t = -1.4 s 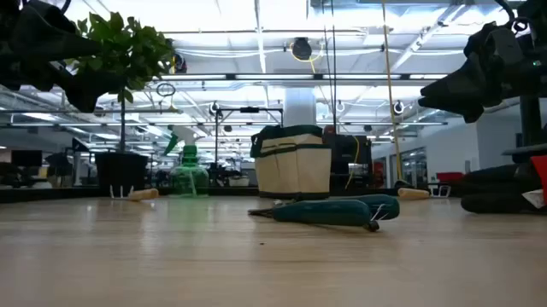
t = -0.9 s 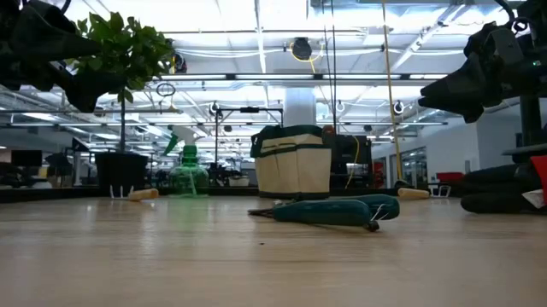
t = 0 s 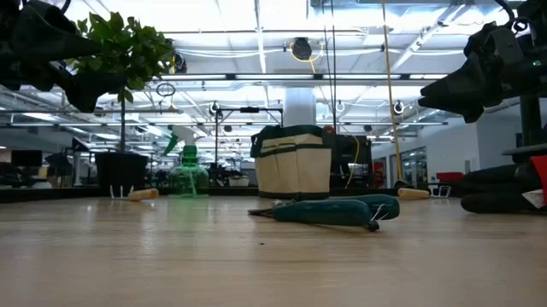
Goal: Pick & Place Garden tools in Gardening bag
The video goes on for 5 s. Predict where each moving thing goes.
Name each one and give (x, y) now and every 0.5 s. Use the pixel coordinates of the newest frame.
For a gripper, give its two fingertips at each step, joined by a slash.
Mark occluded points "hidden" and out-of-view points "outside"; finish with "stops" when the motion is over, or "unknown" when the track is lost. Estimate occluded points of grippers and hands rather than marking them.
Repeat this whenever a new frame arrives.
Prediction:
robot's left gripper: (129, 78)/(101, 48) (129, 78)/(101, 48) (129, 78)/(101, 48) (134, 79)/(113, 58) (137, 71)/(123, 48) stops
robot's right gripper: (422, 96)/(420, 105) (422, 96)/(420, 105) (421, 93)/(418, 101) (421, 92)/(418, 100) (421, 92)/(418, 99) (416, 92)/(418, 101) (415, 30)/(414, 41) (409, 76)/(409, 79) (486, 87)/(484, 103) outside/(545, 125) outside

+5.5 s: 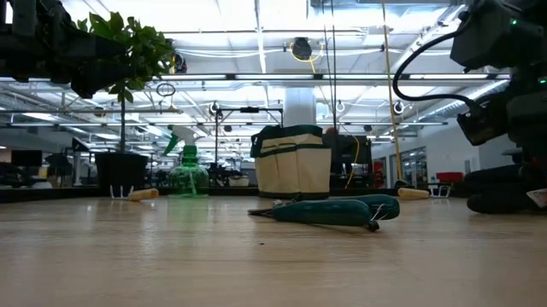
black and red gardening gloves: (515, 187) (499, 173) (373, 55) (328, 11) (304, 21) (291, 79) (288, 120) (291, 127) (296, 128) (299, 104) (297, 107)
robot's right gripper: outside outside (328, 52)/(328, 58) outside (284, 20)/(286, 22) (272, 104)/(275, 105) (278, 136)/(281, 137) (278, 143)/(287, 145) (281, 149)/(294, 152) (285, 121)/(296, 124) (284, 125)/(294, 128)

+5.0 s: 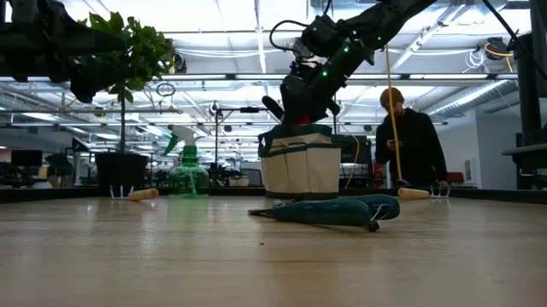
robot's left gripper: (137, 69)/(126, 43) (137, 67)/(126, 40) (137, 67)/(126, 41) (137, 67)/(126, 40) (136, 55)/(125, 25) (147, 39)/(138, 15) (193, 29)/(201, 30) (219, 41)/(224, 51) (226, 79)/(228, 91) (213, 101)/(213, 109) (207, 105)/(207, 113)
robot's right gripper: (284, 125)/(294, 128) (284, 124)/(293, 127) (288, 129)/(300, 132) (285, 127)/(303, 132) (303, 72)/(316, 85) (345, 49)/(356, 70) (365, 34)/(370, 63) (370, 44)/(373, 73) (374, 65)/(377, 96) stops

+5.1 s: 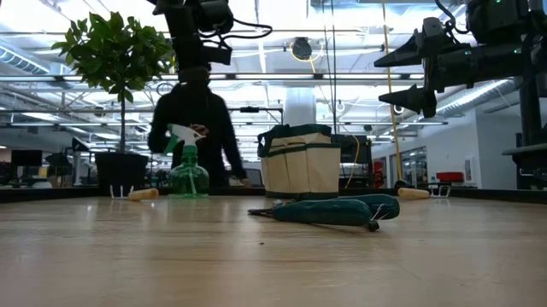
green spray bottle: (188, 165) (188, 165) (188, 165) (188, 165) (188, 165) (188, 165) (188, 165) (189, 165) (190, 163) (185, 143) (187, 112)
robot's left gripper: (207, 105)/(207, 113) (211, 107)/(209, 113) (199, 110)/(191, 117) (200, 122)/(192, 132) (198, 136)/(190, 146) (196, 139)/(187, 147) (192, 141)/(187, 146) (191, 141)/(189, 144) (191, 139)/(189, 141) (179, 114)/(177, 115) (181, 85)/(181, 84)

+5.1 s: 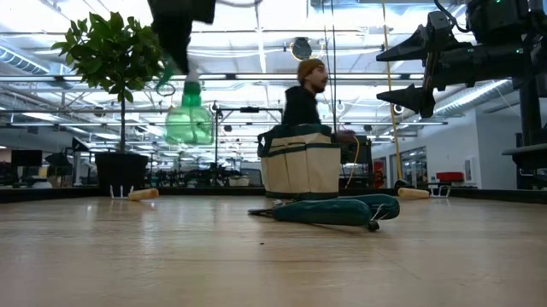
green spray bottle: (187, 106) (231, 41) (189, 110) (65, 117) hidden hidden hidden hidden hidden hidden hidden
robot's left gripper: (188, 73)/(188, 71) (219, 11)/(220, 6) (247, 6)/(249, 1) (210, 21)/(211, 16) outside outside outside outside outside outside outside

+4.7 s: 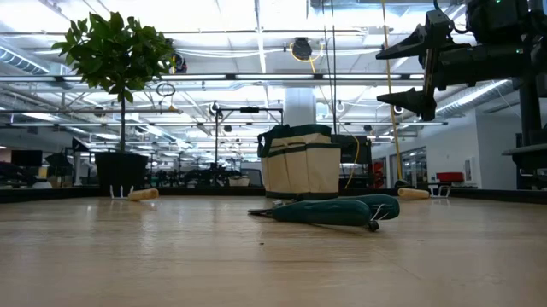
green spray bottle: hidden hidden hidden hidden hidden hidden hidden hidden (3, 219) (8, 225) (12, 228)
robot's left gripper: outside outside outside outside outside outside outside outside (11, 228)/outside (69, 220)/outside (40, 205)/outside

